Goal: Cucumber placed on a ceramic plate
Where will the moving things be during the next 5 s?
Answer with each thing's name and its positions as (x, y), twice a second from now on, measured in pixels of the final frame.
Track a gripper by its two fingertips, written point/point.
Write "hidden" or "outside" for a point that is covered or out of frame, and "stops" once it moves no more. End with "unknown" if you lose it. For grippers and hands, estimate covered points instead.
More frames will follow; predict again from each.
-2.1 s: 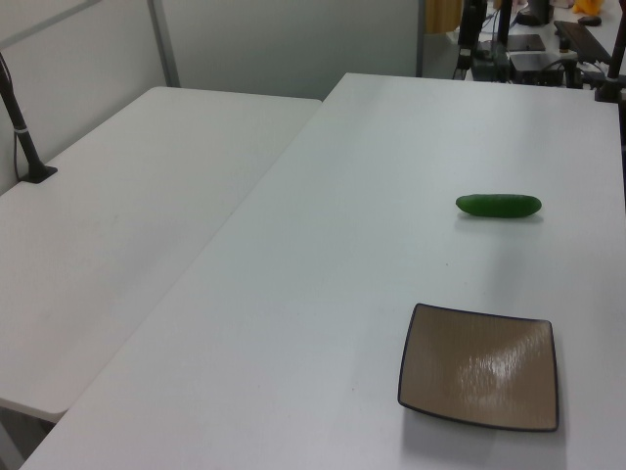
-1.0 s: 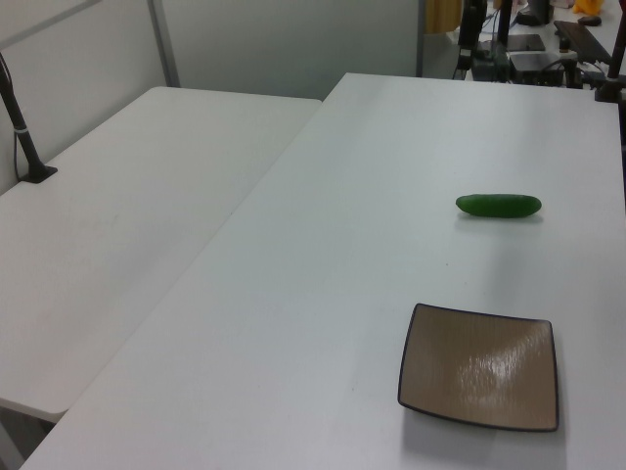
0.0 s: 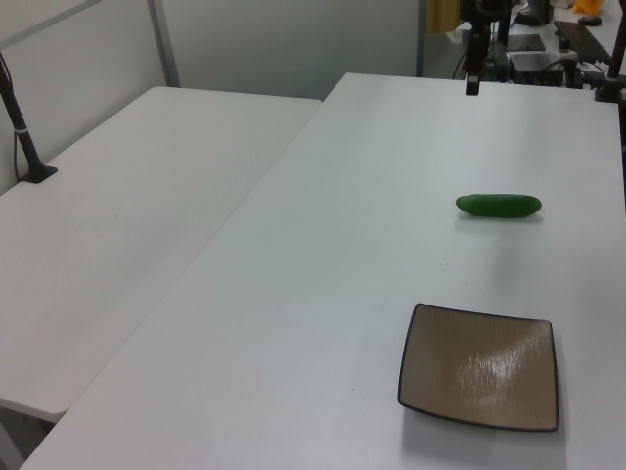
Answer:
green cucumber: (499, 206) (499, 206) (499, 206) (499, 206) (499, 206) (499, 206) (499, 206) (498, 203) (496, 191) (494, 148) (491, 114)
gripper: (476, 79)/(471, 96) (495, 93)/(497, 112) (509, 124)/(515, 143) (501, 156)/(507, 177) (496, 176)/(502, 199) (501, 188)/(506, 212) (503, 194)/(509, 219) (506, 205)/(509, 217) (503, 194)/(504, 206) (504, 147)/(504, 159) (502, 115)/(503, 125)

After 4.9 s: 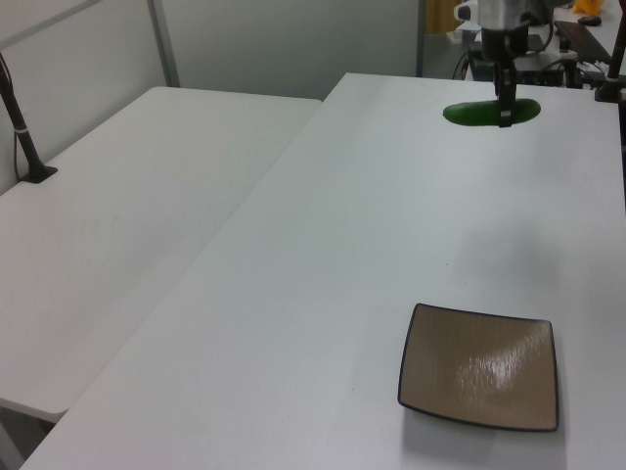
green cucumber: (492, 113) (484, 126) (486, 169) (486, 241) (481, 308) (477, 351) (476, 366) stops
gripper: (502, 117)/(504, 127) (494, 131)/(497, 142) (500, 173)/(503, 186) (497, 251)/(497, 268) (494, 319)/(493, 338) (491, 357)/(489, 377) (491, 356)/(489, 386) (482, 333)/(478, 375) (467, 229)/(452, 264) (470, 127)/(442, 152) (476, 82)/(450, 101)

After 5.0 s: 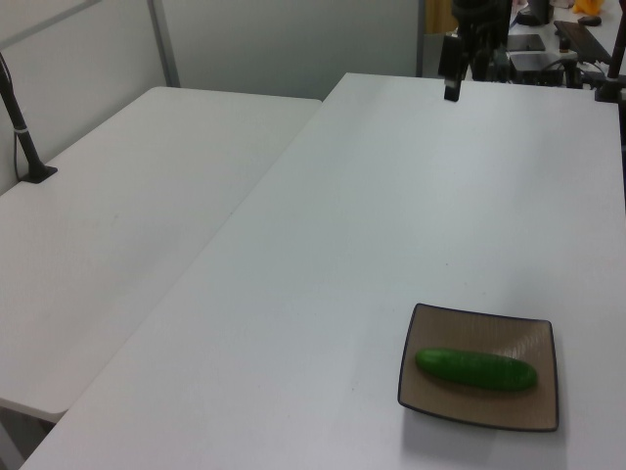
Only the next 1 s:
gripper: (476, 81)/(450, 101) (473, 66)/(459, 82) (470, 66)/(465, 82)

